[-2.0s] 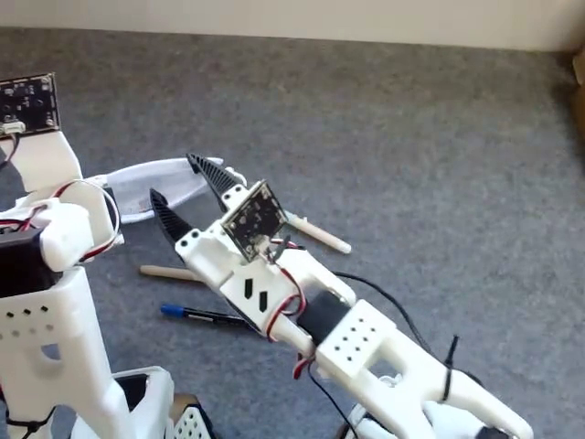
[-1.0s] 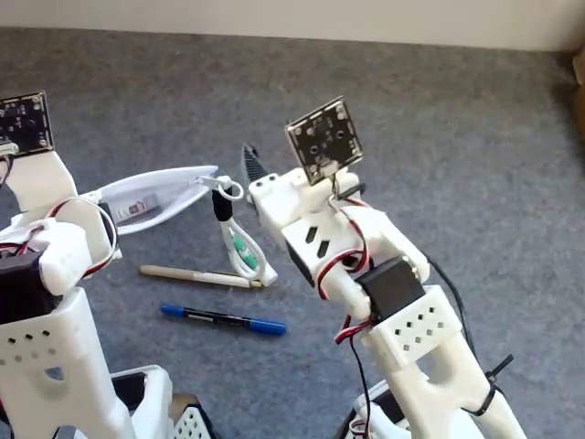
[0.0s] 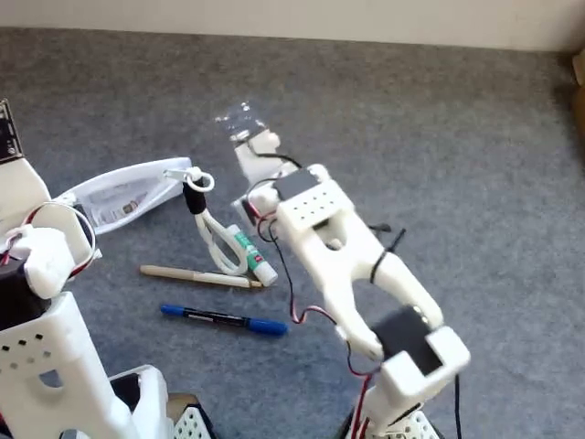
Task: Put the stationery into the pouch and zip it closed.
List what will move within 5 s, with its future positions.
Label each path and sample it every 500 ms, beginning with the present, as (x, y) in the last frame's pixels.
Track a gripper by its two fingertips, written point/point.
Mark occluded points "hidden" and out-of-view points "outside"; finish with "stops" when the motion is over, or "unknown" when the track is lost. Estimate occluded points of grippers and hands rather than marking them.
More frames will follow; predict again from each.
pastel highlighter pen: (299, 223) hidden (299, 223) (299, 223) (299, 227) (301, 236) (303, 236) (310, 234) (320, 241) (309, 241) (275, 220)
right gripper: (265, 218)/(303, 200) (259, 219)/(294, 201) (267, 217)/(300, 200) (273, 223)/(303, 205) (281, 227)/(303, 210) (284, 229)/(298, 218) (286, 230)/(298, 220) (289, 221)/(302, 212) (293, 210)/(306, 202) (282, 206)/(298, 197) (253, 186)/(274, 177)

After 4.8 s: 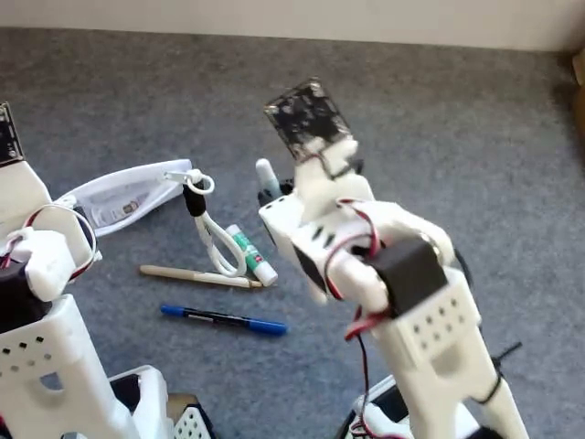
white mesh zipper pouch: (126, 196) (126, 196) (126, 196) (126, 196) (126, 196) (126, 198) (126, 199) (126, 198) (125, 196) (98, 191) (79, 191)
pastel highlighter pen: (291, 230) (251, 204) (223, 185) (188, 171) (160, 175) (144, 192) (128, 208) (122, 213) (120, 212) hidden hidden
left gripper: (73, 214)/(80, 218) (73, 214)/(80, 218) (73, 214)/(80, 218) (73, 214)/(80, 218) (73, 214)/(80, 218) (73, 214)/(80, 218) (73, 214)/(80, 218) (73, 214)/(80, 218) (73, 213)/(80, 217) (42, 224)/(49, 228) (30, 226)/(37, 230)
right gripper: (263, 195)/(282, 185) (238, 173)/(262, 166) (223, 167)/(244, 155) (190, 160)/(211, 145) (158, 167)/(181, 149) (137, 190)/(159, 163) (116, 213)/(137, 178) (112, 218)/(134, 178) (152, 252)/(173, 215) (219, 225)/(251, 203) (233, 249)/(266, 229)

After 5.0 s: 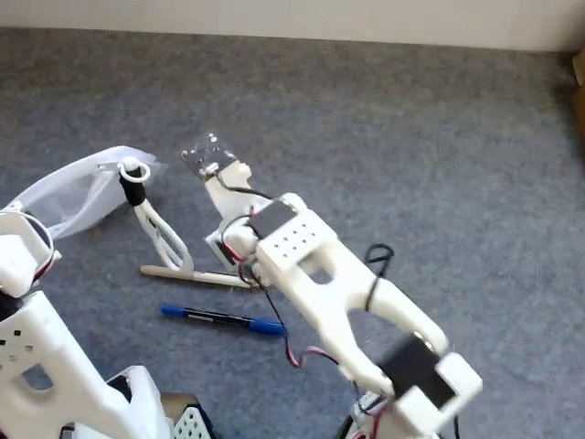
white mesh zipper pouch: (79, 191) (79, 192) (79, 192) (89, 191) (105, 190) (123, 189) (145, 189) (162, 191) (160, 192) stops
green and white glue stick: (251, 255) (254, 254) (257, 253) (264, 253) (274, 254) (275, 249) (238, 224) (206, 201) (191, 190) (177, 180) (166, 172)
left gripper: (30, 226)/(37, 230) (30, 226)/(37, 230) (30, 226)/(37, 230) (40, 222)/(48, 225) (57, 214)/(64, 218) (74, 208)/(82, 212) (95, 207)/(102, 211) (111, 207)/(119, 210) stops
right gripper: (233, 249)/(266, 229) (238, 248)/(265, 231) (243, 247)/(264, 234) (250, 245)/(269, 234) (258, 243)/(276, 231) (257, 236)/(274, 224) (215, 212)/(235, 194) (179, 191)/(200, 169) (167, 181)/(188, 159) (155, 170)/(175, 149) (146, 163)/(166, 143)

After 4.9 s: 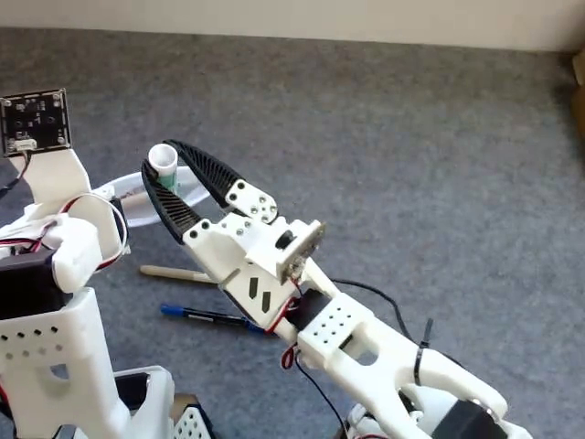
white mesh zipper pouch: (158, 195) (159, 199) (161, 202) (161, 203) (158, 197) (152, 195) (139, 196) (129, 196) (122, 196) stops
pastel highlighter pen: (151, 196) (152, 196) (153, 194) (154, 192) (152, 196) (148, 196) (139, 197) (132, 198) (127, 198) stops
green and white glue stick: (165, 171) (167, 178) (171, 184) (174, 187) (147, 203) (137, 199) (128, 201) (122, 203) (116, 204) stops
left gripper: (108, 207)/(115, 210) (108, 207)/(116, 211) (109, 208)/(116, 211) (109, 208)/(116, 211) (107, 208)/(114, 211) (99, 208)/(106, 211) (87, 208)/(95, 212) (77, 209)/(84, 213) (71, 210)/(79, 214) stops
right gripper: (145, 162)/(165, 141) (149, 170)/(167, 150) (153, 177)/(172, 159) (155, 180)/(175, 162) (141, 204)/(165, 175) (151, 202)/(177, 172) (172, 218)/(196, 186) (200, 257)/(223, 227) (217, 305)/(238, 275) (228, 329)/(246, 299) (226, 324)/(234, 309)

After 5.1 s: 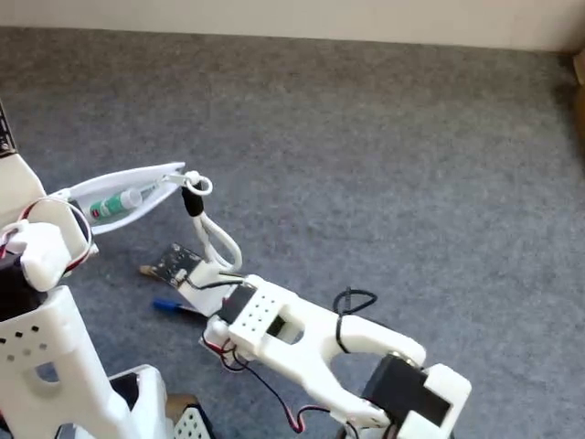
blue and black marker: (216, 315) (254, 298) (292, 281) (329, 264) (327, 276) hidden hidden hidden hidden (324, 263) (322, 270)
right gripper: (225, 322)/(230, 310) (260, 308)/(268, 298) (296, 293)/(305, 286) (330, 278)/(341, 273) (324, 282)/(335, 275) (298, 265)/(319, 250) (297, 258)/(319, 243) (296, 250)/(320, 236) (300, 246)/(319, 235) (305, 243)/(318, 235) (304, 245)/(315, 238)

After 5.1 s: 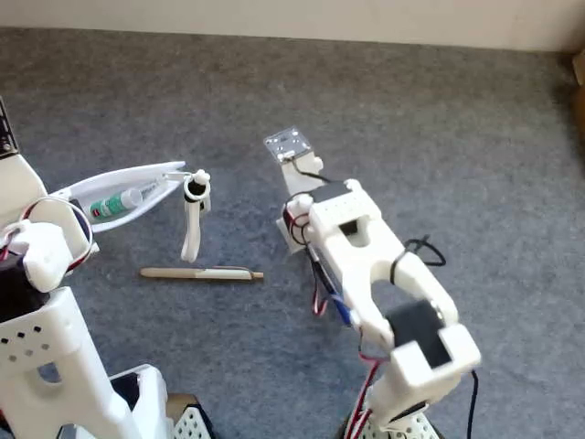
blue and black marker: (321, 273) (303, 266) (264, 251) (220, 232) (177, 214) (141, 187) (115, 163) (116, 169) (107, 217) (113, 214) (119, 210)
right gripper: (303, 246)/(314, 240) (270, 229)/(284, 221) (234, 212)/(252, 202) (198, 194)/(220, 183) (162, 176)/(187, 164) (128, 151)/(153, 140) (102, 128)/(125, 118) (108, 119)/(129, 108) (112, 116)/(137, 91) (116, 119)/(142, 95) (123, 123)/(150, 101)

